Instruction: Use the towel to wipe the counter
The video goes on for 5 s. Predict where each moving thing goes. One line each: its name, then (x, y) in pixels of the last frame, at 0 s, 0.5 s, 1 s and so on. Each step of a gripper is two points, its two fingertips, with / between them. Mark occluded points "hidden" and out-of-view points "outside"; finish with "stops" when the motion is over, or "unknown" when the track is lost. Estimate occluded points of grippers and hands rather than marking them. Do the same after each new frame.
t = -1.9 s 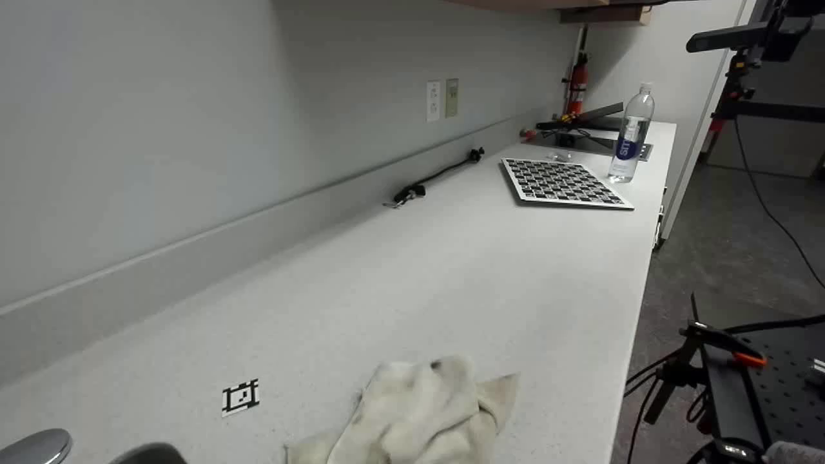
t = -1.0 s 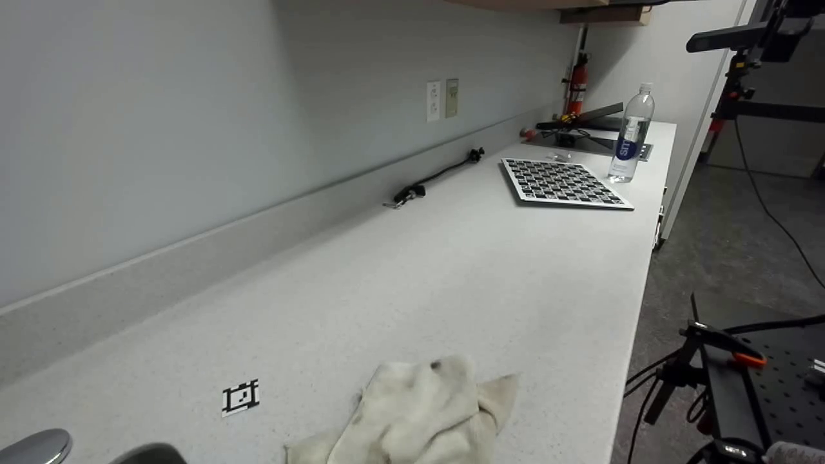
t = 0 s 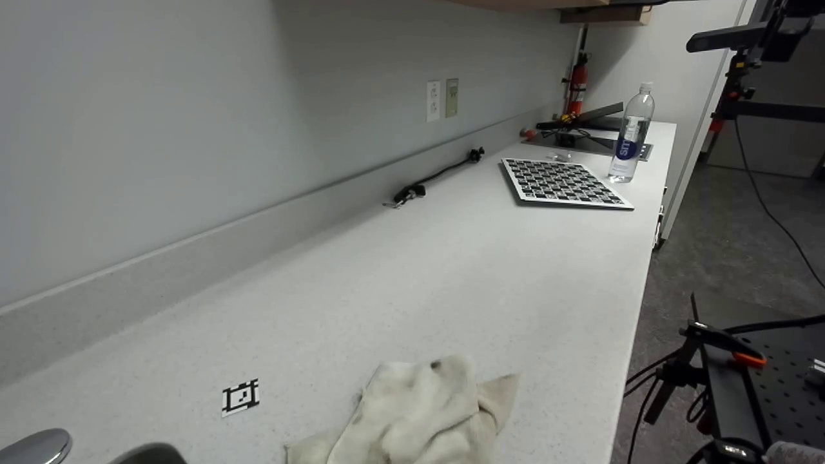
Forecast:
gripper: (771, 44)/(773, 58) (767, 54)/(771, 69) (760, 105)/(772, 126) (682, 141)/(697, 170) (591, 173)/(607, 213) (528, 223)/(535, 268) (529, 220)/(536, 265) (521, 251)/(525, 299) (491, 304)/(486, 356) (463, 336)/(450, 388) (460, 364)/(447, 407)

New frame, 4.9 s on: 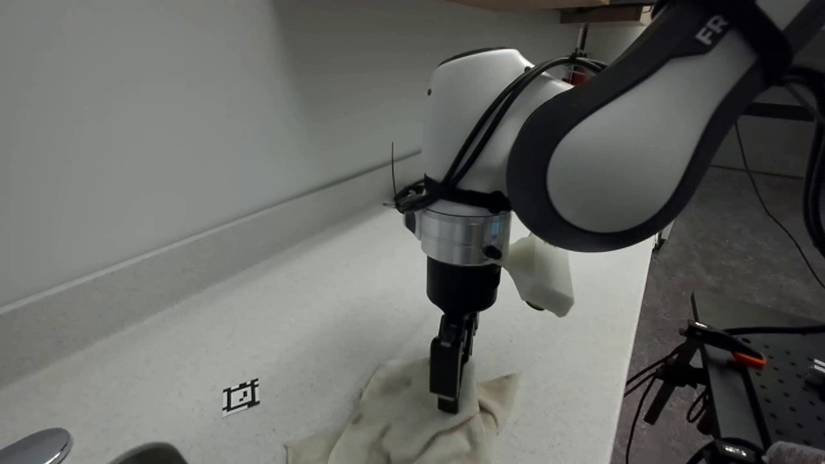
beige towel: (412, 423) (412, 421) (407, 401) (425, 344) (442, 287) (455, 263) (466, 262) (480, 247) (483, 246) (490, 252) (499, 264)
gripper: (461, 360)/(448, 407) (446, 376)/(440, 394) (423, 335)/(422, 337) (428, 226)/(427, 227) (458, 168)/(457, 169) (462, 169)/(461, 170) (480, 173)/(479, 173) (500, 160)/(499, 160) (502, 158)/(501, 159) (509, 177)/(507, 178) (517, 209)/(515, 210)

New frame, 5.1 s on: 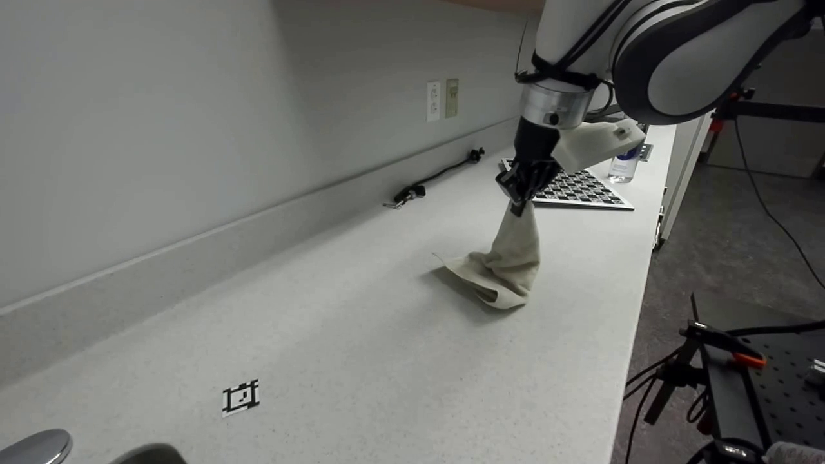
beige towel: (500, 266) (507, 265) (510, 265) (509, 266) (508, 267) (508, 267) (508, 267) (508, 267) (507, 269) (495, 277) (464, 312)
gripper: (518, 212)/(516, 213) (531, 214)/(517, 220) (538, 191)/(504, 206) (509, 167)/(479, 180) (499, 202)/(489, 205) (508, 218)/(507, 218) (509, 218)/(508, 218) (513, 232)/(513, 232) (516, 258)/(516, 258) (506, 263)/(505, 263) (478, 292)/(477, 293)

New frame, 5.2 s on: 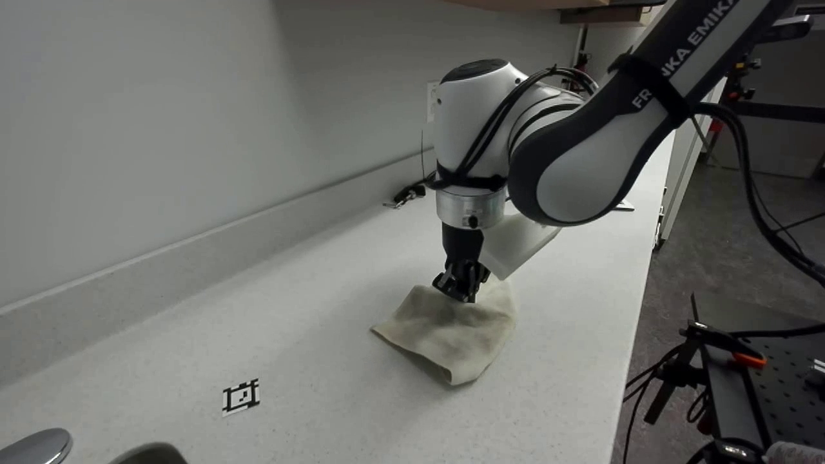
beige towel: (451, 327) (444, 335) (454, 320) (474, 297) (494, 274) (511, 254) (478, 277) (447, 325) (434, 365) (459, 327) (484, 289)
gripper: (467, 306)/(467, 306) (461, 308)/(460, 309) (468, 288)/(468, 288) (504, 255)/(504, 255) (535, 239)/(535, 239) (526, 243)/(526, 243) (491, 263)/(491, 264) (458, 304)/(457, 304) (443, 341)/(443, 341) (454, 309)/(454, 309) (492, 261)/(492, 261)

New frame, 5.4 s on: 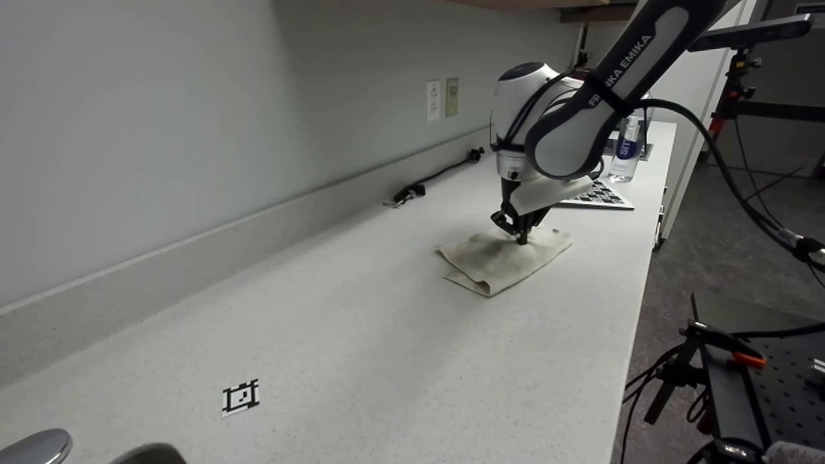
beige towel: (504, 259) (515, 250) (490, 262) (457, 313) (442, 345) (463, 314) (496, 270) (511, 260) (520, 254) stops
gripper: (522, 243)/(521, 243) (535, 237)/(535, 237) (502, 255)/(502, 255) (466, 295)/(466, 295) (455, 322)/(455, 322) (480, 280)/(479, 280) (526, 246)/(526, 246) (538, 241)/(538, 241) (525, 229)/(525, 229) (526, 222)/(526, 223) (553, 201)/(542, 207)

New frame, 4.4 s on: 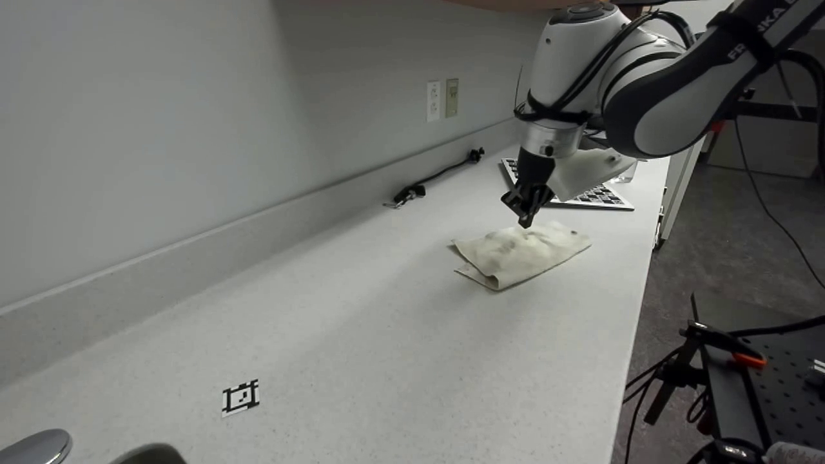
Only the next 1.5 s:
gripper: (524, 224)/(523, 225) (546, 206)/(539, 209) (573, 182)/(548, 195) (576, 167)/(545, 180)

